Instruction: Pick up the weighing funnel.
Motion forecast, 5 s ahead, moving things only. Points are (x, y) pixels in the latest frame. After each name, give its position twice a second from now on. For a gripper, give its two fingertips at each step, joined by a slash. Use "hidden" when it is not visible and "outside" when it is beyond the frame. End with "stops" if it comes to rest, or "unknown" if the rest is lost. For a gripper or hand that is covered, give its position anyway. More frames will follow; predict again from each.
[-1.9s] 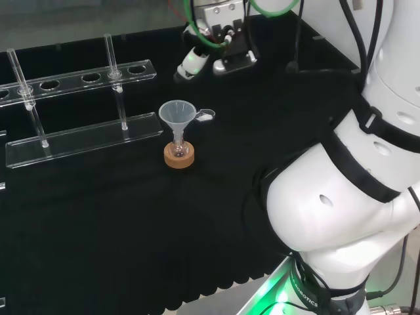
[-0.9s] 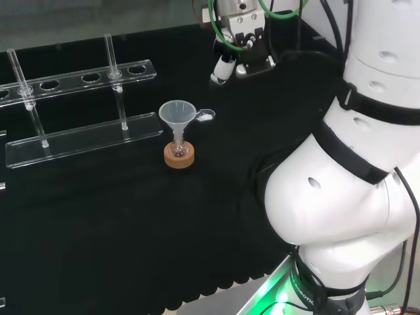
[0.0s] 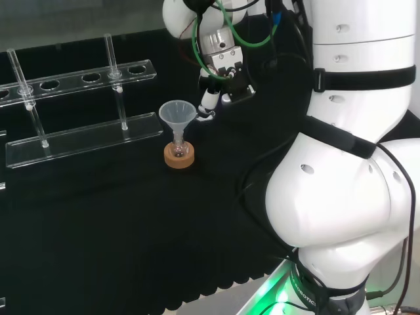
robot gripper: (203, 116)/(203, 93) (203, 122)/(202, 99) (206, 123)/(205, 100) (209, 122)/(207, 99) (211, 122)/(209, 99) (208, 124)/(206, 101) (201, 126)/(200, 103) (203, 127)/(201, 104) (205, 127)/(203, 104) stops

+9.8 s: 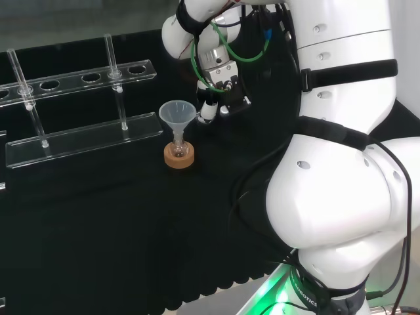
clear glass weighing funnel: (201, 116) (201, 116) (201, 116) (201, 116) (201, 116) (201, 116) (201, 117) (201, 118) (201, 116) (204, 106) (208, 90)
robot gripper: (203, 125)/(201, 102) (203, 126)/(201, 103) (201, 127)/(199, 105) (196, 129)/(196, 110) (200, 128)/(199, 112) (203, 128)/(203, 116) (205, 129)/(204, 120) (204, 129)/(204, 122) (205, 126)/(205, 119) (209, 115)/(209, 108) (214, 99)/(214, 93)

